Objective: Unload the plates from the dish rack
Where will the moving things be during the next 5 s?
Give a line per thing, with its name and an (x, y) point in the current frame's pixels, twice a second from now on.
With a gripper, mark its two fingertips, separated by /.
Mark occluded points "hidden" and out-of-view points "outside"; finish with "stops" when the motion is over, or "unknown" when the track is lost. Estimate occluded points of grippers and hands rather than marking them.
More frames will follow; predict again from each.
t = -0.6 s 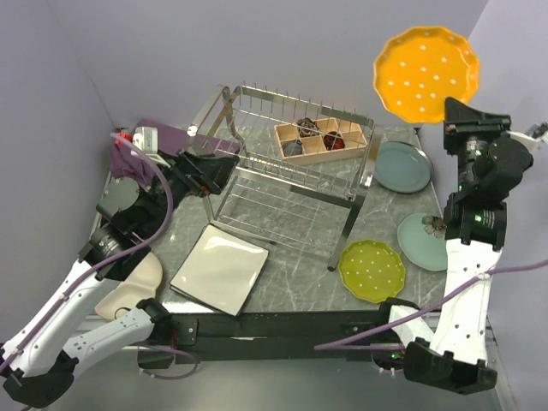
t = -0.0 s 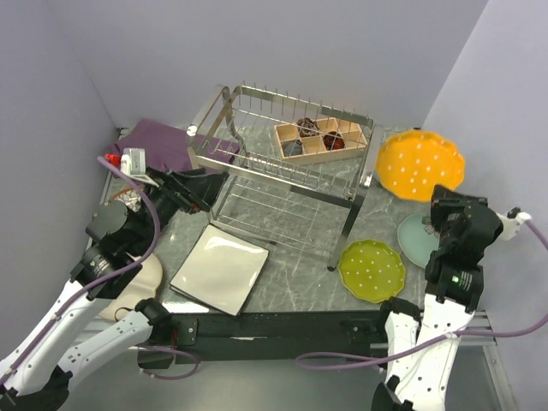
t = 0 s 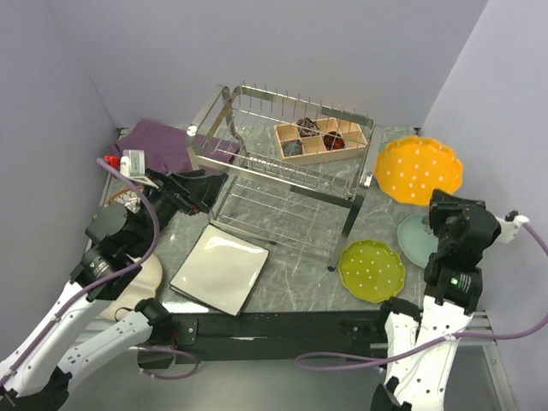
orange polka-dot plate: (419, 170) (399, 216) (383, 254) (380, 257) (378, 255) (376, 255) (372, 259) stops
green polka-dot plate: (372, 271) (372, 271) (372, 271) (371, 268) (371, 265) (371, 262) stops
robot's left gripper: (205, 170)/(226, 172) (211, 187)/(233, 187) (202, 192)/(223, 192) (195, 195)/(216, 195) (189, 196)/(207, 196) (183, 198)/(201, 197) (174, 198)/(192, 198) (172, 200)/(190, 202) (216, 210)/(234, 221) (229, 222)/(242, 241) (223, 219)/(236, 239)
robot's right gripper: (439, 189)/(439, 195) (425, 231)/(426, 237) (403, 267)/(405, 273) (401, 271)/(402, 277) (399, 273)/(400, 280) (395, 266)/(396, 272) (393, 270)/(396, 282) (401, 251)/(406, 265) (399, 207)/(419, 230) (362, 241)/(383, 247) (362, 243)/(383, 247)

